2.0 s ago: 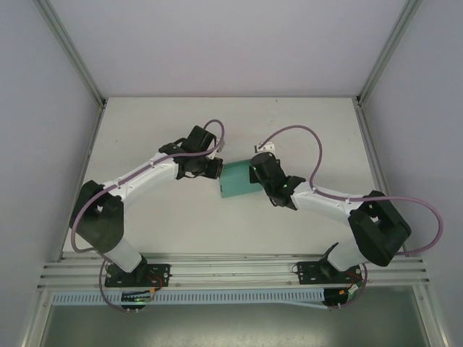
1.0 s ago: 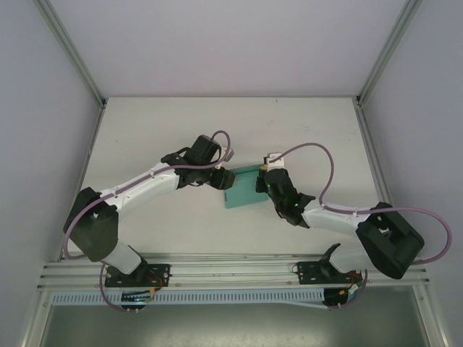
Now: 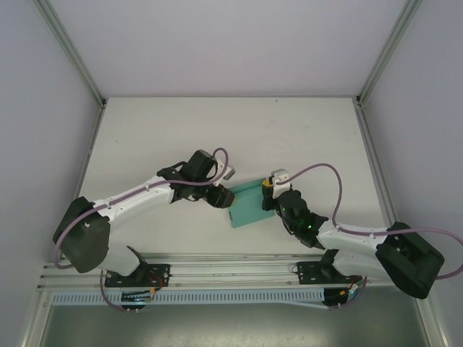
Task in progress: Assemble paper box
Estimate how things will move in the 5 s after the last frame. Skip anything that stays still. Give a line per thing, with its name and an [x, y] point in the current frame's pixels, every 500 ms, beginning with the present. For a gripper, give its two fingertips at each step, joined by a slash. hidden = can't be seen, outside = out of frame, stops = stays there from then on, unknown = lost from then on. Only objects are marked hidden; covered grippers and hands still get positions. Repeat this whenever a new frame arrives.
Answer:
teal paper box: [251, 202] [254, 204] [257, 199] [261, 195] [264, 190] [258, 187] [252, 183] [256, 177] [260, 172] [261, 170] [261, 167]
robot's left gripper: [226, 193]/[234, 199] [229, 197]/[236, 203] [240, 178]/[247, 186] [242, 175]/[250, 184] [230, 146]/[241, 151] [256, 172]/[258, 173] [256, 176]/[256, 177] [259, 166]/[259, 167] [258, 158]/[260, 161] [256, 157]/[259, 162] [251, 148]/[257, 156]
robot's right gripper: [264, 180]/[264, 180] [267, 180]/[267, 180] [256, 175]/[256, 175] [261, 179]/[267, 176] [278, 187]/[290, 184] [272, 209]/[276, 208] [255, 192]/[259, 191] [242, 182]/[247, 182] [246, 177]/[254, 178] [247, 176]/[257, 178] [251, 177]/[262, 179]

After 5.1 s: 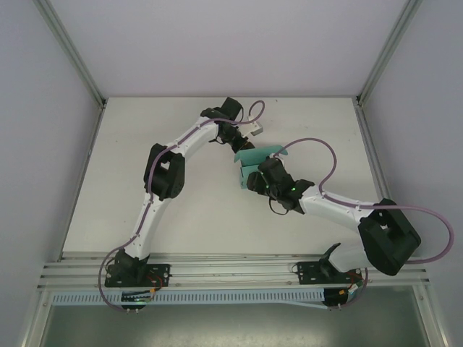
robot's left gripper: [251, 146]/[256, 154] [253, 156]/[255, 161] [253, 154]/[255, 157] [253, 153]/[257, 159] [252, 143]/[257, 148] [255, 144]/[260, 148] [251, 156]/[256, 160] [233, 145]/[249, 153] [235, 164]/[249, 164] [239, 168]/[246, 167] [235, 167]/[237, 166]
robot's right gripper: [250, 177]/[262, 179] [252, 173]/[261, 175] [249, 168]/[257, 170] [256, 175]/[267, 177] [258, 173]/[269, 175] [262, 171]/[272, 174] [274, 186]/[286, 189] [289, 156]/[310, 161] [271, 165]/[288, 167] [269, 166]/[283, 169] [269, 165]/[283, 171]

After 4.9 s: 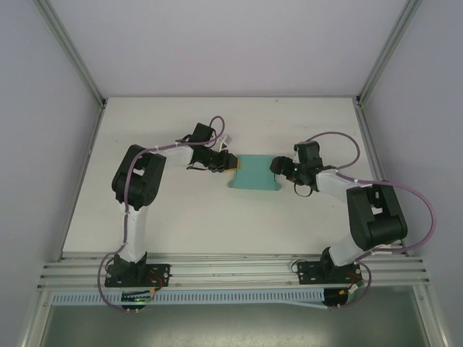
teal paper box: [255, 172] [251, 173] [248, 169] [255, 161] [258, 158] [258, 157] [257, 160] [249, 174] stops
robot's left gripper: [237, 167]/[240, 166] [234, 167]/[235, 166] [226, 157]/[236, 158] [246, 132]/[253, 160] [245, 145]/[246, 173] [245, 147]/[246, 164] [244, 151]/[244, 163] [237, 168]/[236, 179] [233, 169]/[233, 181] stops
robot's right gripper: [273, 164]/[287, 170] [260, 164]/[271, 171] [258, 158]/[262, 163] [270, 148]/[273, 157] [269, 152]/[271, 161] [268, 148]/[270, 158] [269, 146]/[273, 161] [299, 142]/[320, 149] [267, 155]/[281, 151] [264, 161]/[271, 158] [264, 161]/[267, 160]

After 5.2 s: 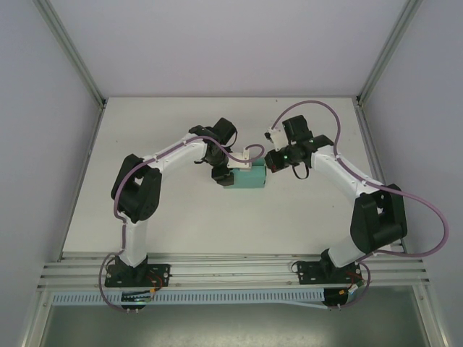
robot's left gripper: [233, 168]/[233, 181] [233, 169]/[234, 181] [236, 168]/[236, 180] [238, 166]/[240, 183] [239, 154]/[244, 176] [213, 153]/[221, 165] [216, 159]/[220, 167] [218, 159]/[221, 164] [222, 161]/[222, 162] [222, 161]/[222, 161] [223, 165]/[223, 165]
robot's right gripper: [266, 160]/[266, 160] [266, 164]/[266, 164] [267, 165]/[267, 165] [270, 171]/[270, 171] [270, 171]/[270, 171] [266, 169]/[266, 169] stops

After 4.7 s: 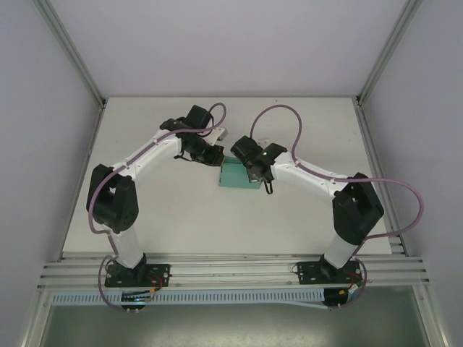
teal paper box: [240, 173] [242, 177] [243, 179] [244, 182] [247, 184] [250, 185] [253, 187] [253, 187] [252, 189] stops
robot's left gripper: [222, 162]/[222, 162] [222, 169]/[222, 169] [224, 170]/[224, 170] [224, 175]/[224, 175] [225, 177]/[225, 177] [231, 177]/[231, 177] [233, 177]/[233, 177] [232, 177]/[234, 178] [219, 179]/[240, 191] [212, 168]/[235, 171] [223, 185]/[236, 184]
robot's right gripper: [264, 168]/[264, 168] [263, 169]/[263, 169] [264, 174]/[264, 174] [263, 175]/[263, 175] [264, 176]/[264, 176] [256, 179]/[267, 178] [273, 163]/[289, 165] [274, 174]/[287, 178] [273, 174]/[284, 178] [270, 174]/[281, 178] [270, 175]/[280, 178]

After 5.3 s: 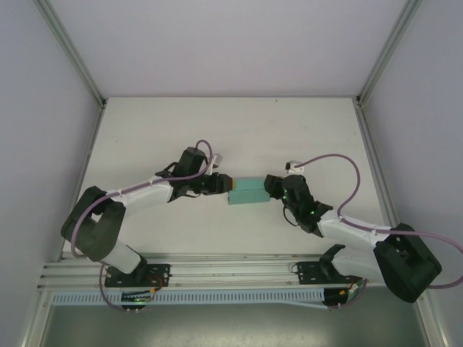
robot's left gripper: [228, 186]/[234, 186] [226, 187]/[228, 187] [223, 192]/[232, 191] [214, 188]/[227, 187] [223, 195]/[228, 194] [227, 193]/[230, 194] [229, 193]/[232, 193] [231, 194]/[233, 194] [227, 193]/[234, 194] [219, 165]/[237, 170] [177, 157]/[200, 156]
robot's right gripper: [269, 176]/[278, 177] [263, 177]/[271, 177] [263, 177]/[271, 177] [263, 177]/[271, 177] [263, 177]/[271, 177] [265, 180]/[276, 180] [265, 186]/[275, 188] [270, 185]/[274, 186] [271, 185]/[274, 186] [260, 171]/[280, 171] [250, 193]/[258, 168]

